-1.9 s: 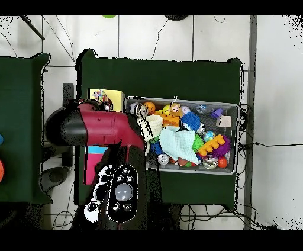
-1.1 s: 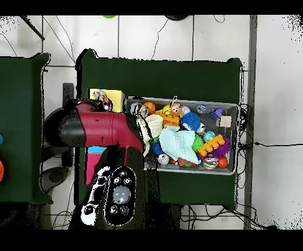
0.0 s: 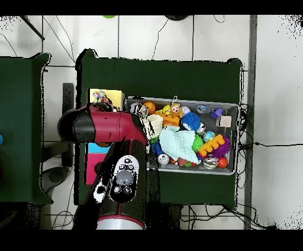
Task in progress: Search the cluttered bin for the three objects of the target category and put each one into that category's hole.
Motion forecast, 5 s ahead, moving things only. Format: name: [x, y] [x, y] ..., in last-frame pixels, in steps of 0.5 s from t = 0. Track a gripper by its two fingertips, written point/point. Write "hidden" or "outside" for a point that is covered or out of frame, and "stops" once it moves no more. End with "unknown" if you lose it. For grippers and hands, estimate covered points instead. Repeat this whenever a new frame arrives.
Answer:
gripper: [111, 106]/[111, 106] [112, 107]/[112, 107] [112, 105]/[112, 105] [112, 105]/[112, 105] [111, 105]/[111, 105] [111, 105]/[111, 105] [110, 108]/[110, 108] [107, 112]/[107, 112] [109, 111]/[109, 111] [107, 95]/[107, 95] [102, 87]/[102, 87]

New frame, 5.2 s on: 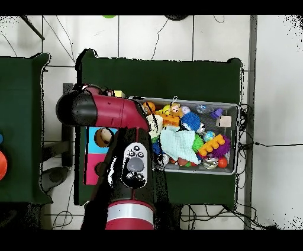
gripper: [102, 88]/[102, 88] [103, 90]/[103, 90] [103, 93]/[103, 93] [99, 99]/[99, 99] [99, 101]/[99, 101] [99, 100]/[99, 100] [98, 99]/[98, 99] [94, 92]/[94, 92] [101, 88]/[101, 88] [108, 92]/[108, 92] [109, 94]/[109, 94]

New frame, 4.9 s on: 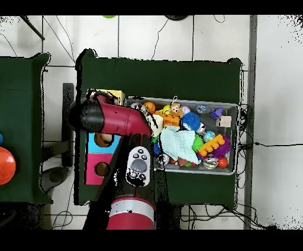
gripper: [109, 93]/[109, 93] [108, 94]/[108, 94] [107, 96]/[107, 96] [107, 99]/[107, 99] [108, 104]/[108, 104] [110, 107]/[110, 107] [111, 106]/[111, 106] [111, 106]/[111, 106] [109, 106]/[109, 106] [108, 104]/[108, 104] [109, 92]/[109, 92]

